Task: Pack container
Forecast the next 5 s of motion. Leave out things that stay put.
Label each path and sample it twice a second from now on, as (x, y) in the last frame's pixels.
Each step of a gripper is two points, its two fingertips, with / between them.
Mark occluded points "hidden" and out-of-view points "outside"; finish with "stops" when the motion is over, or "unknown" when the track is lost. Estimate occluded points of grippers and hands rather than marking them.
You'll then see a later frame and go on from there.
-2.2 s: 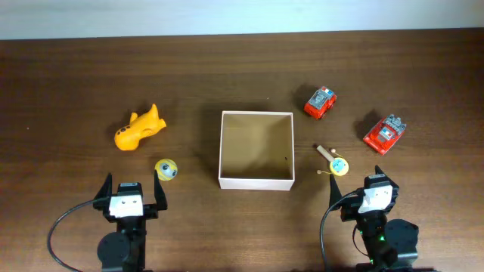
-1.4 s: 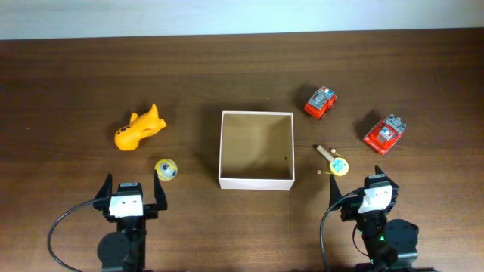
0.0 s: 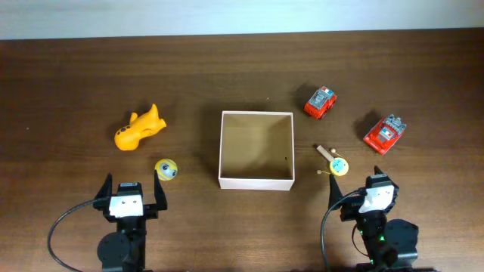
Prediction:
robot's right gripper: (332, 175)/(371, 168) (339, 173)/(380, 166) (359, 156)/(407, 155) (330, 111)/(369, 113) (356, 96)/(391, 116) (399, 114)/(426, 146) (381, 120)/(408, 149) (353, 133)/(380, 157) (357, 136)/(386, 158) (354, 147)/(385, 163) (359, 132)/(391, 148)

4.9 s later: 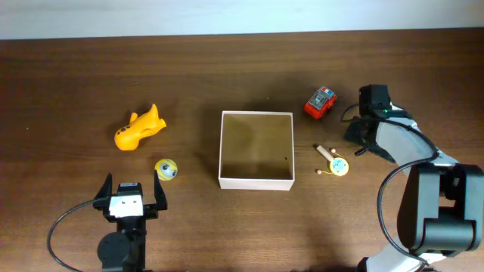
red toy fire truck: hidden hidden hidden hidden hidden hidden hidden hidden hidden (366, 73) (299, 76)
robot's right gripper: (359, 136)/(391, 151) (359, 134)/(390, 149) (362, 134)/(393, 148) (365, 128)/(391, 149) (368, 130)/(393, 149) (376, 133)/(397, 146) (375, 133)/(397, 145) (371, 134)/(395, 142) (373, 112)/(399, 118) (355, 79)/(383, 79) (286, 95)/(313, 88)

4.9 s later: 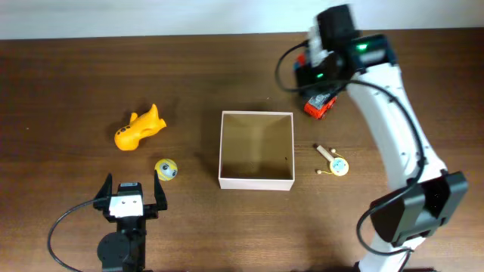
red toy fire truck: (308, 71) (262, 98) (246, 129) (258, 152) hidden hidden hidden hidden (272, 153) stops
white open cardboard box: (256, 150) (256, 150) (256, 150) (256, 150) (260, 150) (262, 150) (262, 150) (264, 150) stops
robot's right gripper: (298, 88)/(325, 82) (254, 116)/(281, 110) (236, 144)/(264, 142) (246, 162)/(272, 162) (263, 141)/(289, 143) (264, 138)/(290, 140) (265, 143)/(291, 144) (266, 151)/(291, 152) (262, 150)/(291, 151) (256, 142)/(281, 143) (255, 128)/(275, 128)

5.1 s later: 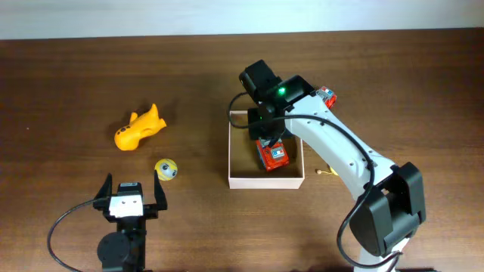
red toy fire truck: (272, 153) (272, 153) (272, 153) hidden (289, 141) (294, 137) (298, 134) stops
white open cardboard box: (266, 150) (266, 150) (266, 150) (271, 148) (274, 147) (277, 146) (282, 144) stops
robot's right gripper: (255, 133)/(274, 132) (236, 152)/(255, 149) (247, 166)/(264, 164) (257, 158)/(274, 157) (259, 143)/(273, 142) (271, 129)/(285, 128) (259, 110)/(279, 107) (287, 58)/(322, 53) (350, 12)/(394, 16) (327, 31)/(368, 36) (346, 89)/(379, 94)

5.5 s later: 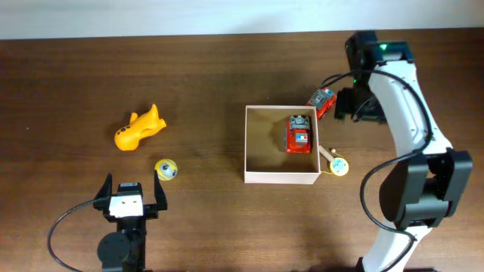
red toy fire truck: (298, 134) (297, 134) (293, 134) (285, 134) stops
red toy truck with grey top: (321, 102) (321, 102) (321, 102) (321, 102) (321, 102) (321, 102) (321, 102) (321, 102) (321, 102) (325, 104) (330, 106)
white open cardboard box: (282, 144) (281, 144) (277, 145) (269, 145) stops
robot's right gripper: (343, 121)/(373, 124) (327, 144)/(355, 146) (311, 143)/(339, 144) (304, 141)/(332, 141) (311, 117)/(339, 119) (316, 80)/(343, 89) (313, 83)/(340, 100) (306, 91)/(332, 108) (307, 92)/(329, 106) (316, 98)/(339, 110) (322, 102)/(347, 108)

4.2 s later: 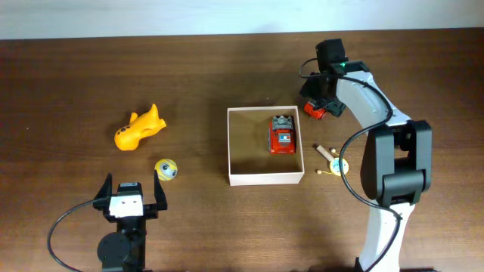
red toy truck with grey top: (321, 102) (328, 105) (330, 107) (330, 107) (330, 108) (330, 108) (333, 108) (333, 108) (334, 103) (325, 93) (295, 94)
robot's right gripper: (309, 93)/(331, 107) (321, 99)/(345, 109) (320, 101)/(345, 107) (317, 99)/(340, 106) (317, 103)/(339, 110) (321, 103)/(344, 110) (323, 104)/(341, 109) (324, 104)/(341, 109) (324, 104)/(342, 109) (323, 84)/(342, 88) (275, 87)/(295, 86)

